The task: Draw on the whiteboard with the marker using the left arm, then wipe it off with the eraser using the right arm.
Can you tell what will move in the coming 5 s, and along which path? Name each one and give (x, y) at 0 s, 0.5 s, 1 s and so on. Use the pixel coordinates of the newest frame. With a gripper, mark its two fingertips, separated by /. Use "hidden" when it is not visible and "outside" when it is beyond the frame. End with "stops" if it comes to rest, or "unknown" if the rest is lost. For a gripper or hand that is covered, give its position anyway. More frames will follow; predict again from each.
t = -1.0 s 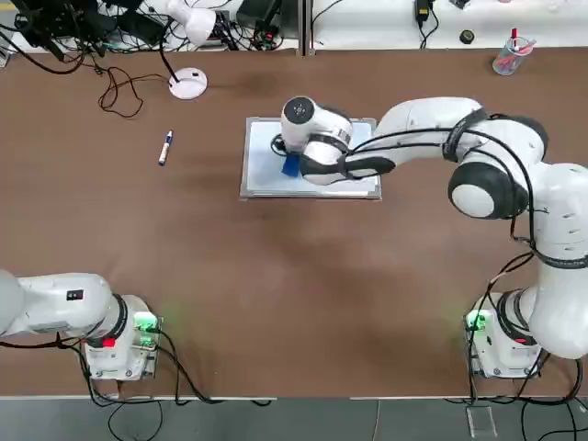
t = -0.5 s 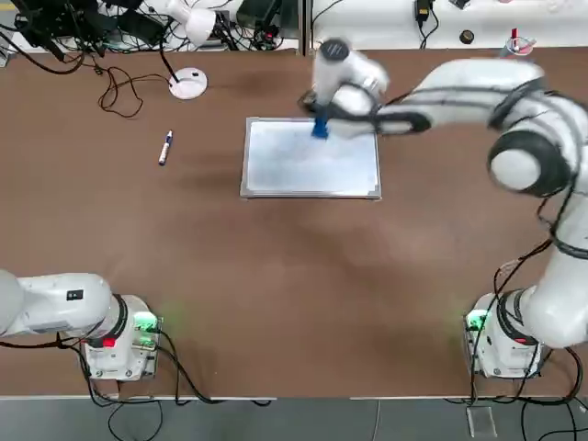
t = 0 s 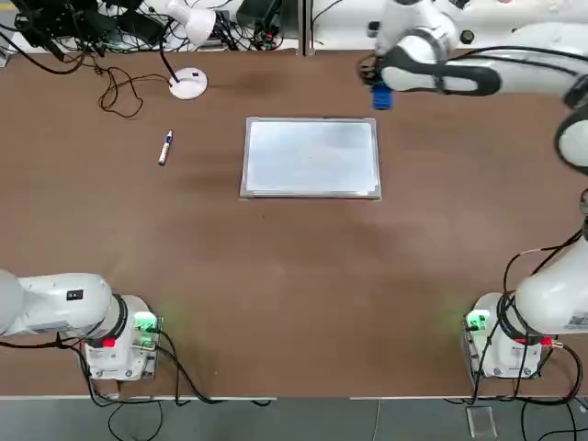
blue eraser: (381, 94) (424, 108) (459, 130) (474, 150) (475, 152) (479, 154) (480, 154) (481, 155) (480, 156) stops
right gripper: (369, 87)/(392, 87) (412, 106)/(435, 101) (447, 127)/(470, 123) (463, 147)/(485, 144) (464, 150)/(486, 148) (467, 152)/(490, 149) (468, 153)/(491, 150) (469, 153)/(492, 151) (468, 153)/(493, 151) (463, 148)/(497, 147) (459, 123)/(494, 122)

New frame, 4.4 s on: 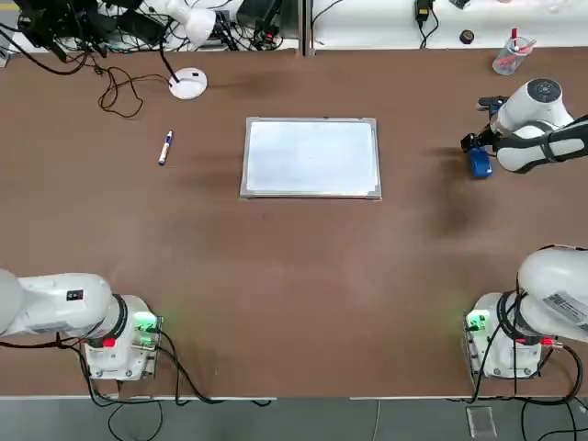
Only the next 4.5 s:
right gripper: (464, 152)/(498, 152) (460, 128)/(495, 127) (456, 103)/(492, 102) (459, 75)/(495, 75) (478, 57)/(515, 56) (496, 38)/(536, 38) (518, 21)/(562, 24) (542, 12)/(582, 17) (550, 11)/(586, 17) (548, 13)/(586, 18)

